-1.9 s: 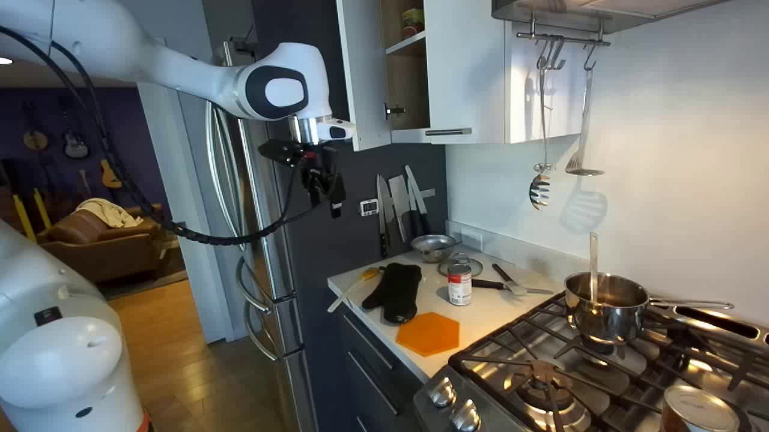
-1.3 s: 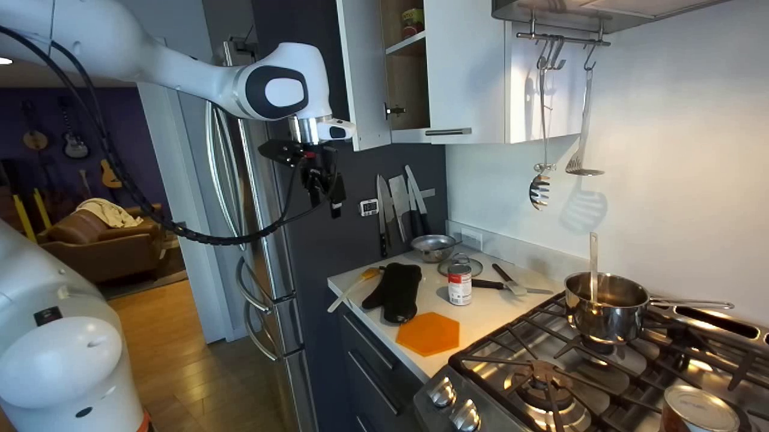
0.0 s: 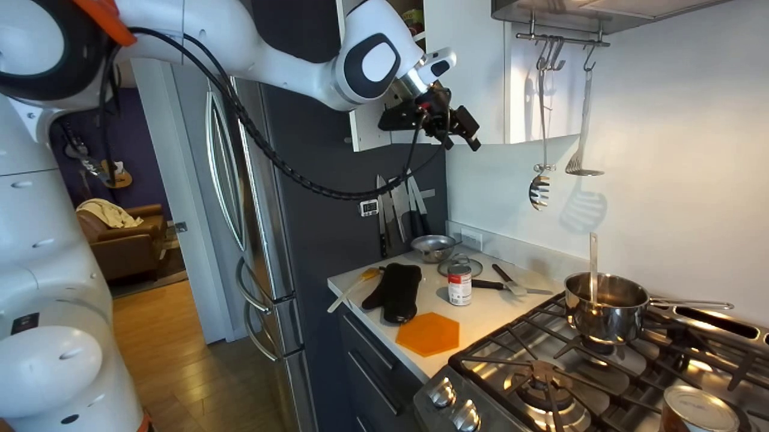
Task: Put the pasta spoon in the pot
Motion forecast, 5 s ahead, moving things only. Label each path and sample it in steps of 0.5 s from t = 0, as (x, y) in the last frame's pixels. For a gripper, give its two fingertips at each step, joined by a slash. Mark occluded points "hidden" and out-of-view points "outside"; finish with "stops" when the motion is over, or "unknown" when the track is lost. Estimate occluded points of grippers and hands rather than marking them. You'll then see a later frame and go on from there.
gripper: (478, 148)/(453, 148) (500, 138)/(473, 139) (506, 131)/(478, 132) (538, 114)/(508, 116) (551, 108)/(521, 110) (559, 105)/(544, 106) (560, 103)/(550, 104) (565, 104)/(548, 106) (565, 105)/(544, 108) stops

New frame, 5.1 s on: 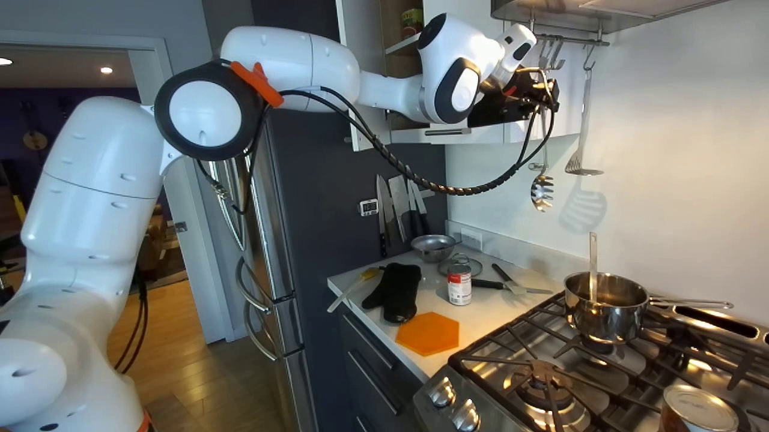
metal pasta spoon: (544, 139) (543, 138) (551, 133) (553, 123) (556, 123) (559, 124) (548, 134) (542, 132) (549, 132) stops
gripper: (559, 108)/(544, 111) (550, 111)/(549, 112) (558, 106)/(557, 106) (557, 95)/(555, 95) (560, 94)/(558, 94) (564, 94)/(563, 95) (552, 106)/(551, 106) (546, 104)/(545, 104) (554, 103)/(553, 104) stops

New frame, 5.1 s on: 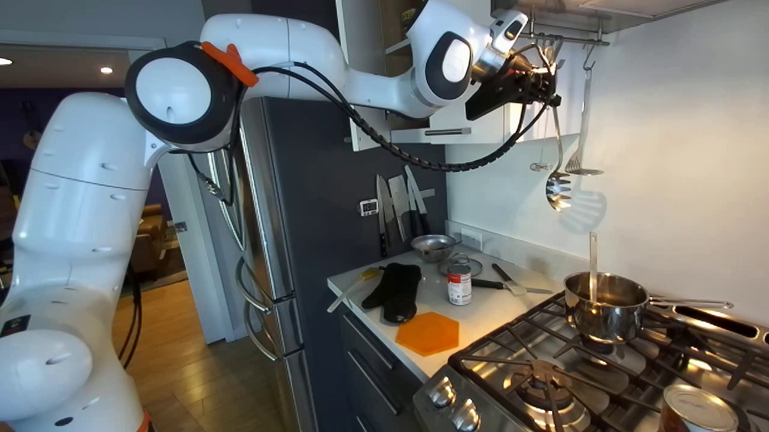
metal pasta spoon: (555, 131) (559, 127) (569, 123) (585, 127) (589, 162) (597, 176) (606, 187) (601, 200) (595, 212) (589, 225) (585, 228)
gripper: (560, 102)/(559, 103) (559, 96)/(558, 97) (569, 90)/(568, 91) (589, 90)/(587, 90) (594, 125)/(593, 126) (598, 168)/(597, 169) (606, 156)/(604, 156) (600, 165)/(599, 165) (588, 187)/(587, 187) (584, 198)/(583, 199) (581, 196)/(580, 197)

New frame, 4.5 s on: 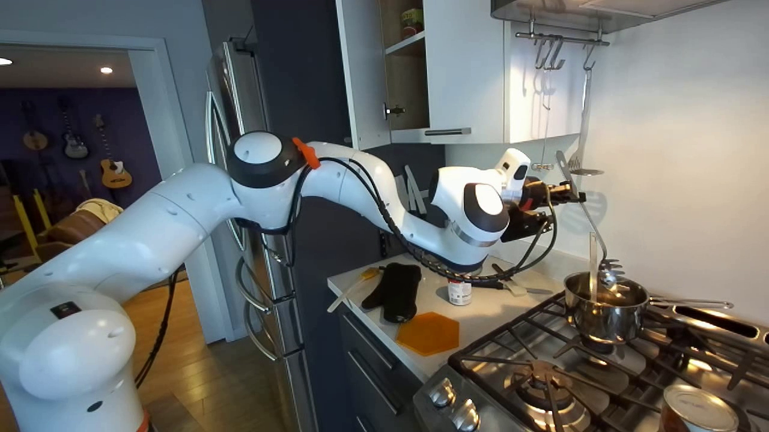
metal pasta spoon: (589, 224) (585, 227) (582, 234) (580, 246) (577, 257) (575, 262) (570, 267) (568, 272) (565, 275) stops
gripper: (584, 198)/(583, 199) (582, 196)/(581, 196) (575, 212)/(574, 212) (570, 228)/(570, 228) (568, 239)/(567, 239) (568, 240)/(563, 243) (573, 236)/(555, 250) (573, 241)/(551, 258) (573, 253)/(551, 270) (571, 261)/(548, 279) (565, 261)/(540, 279)

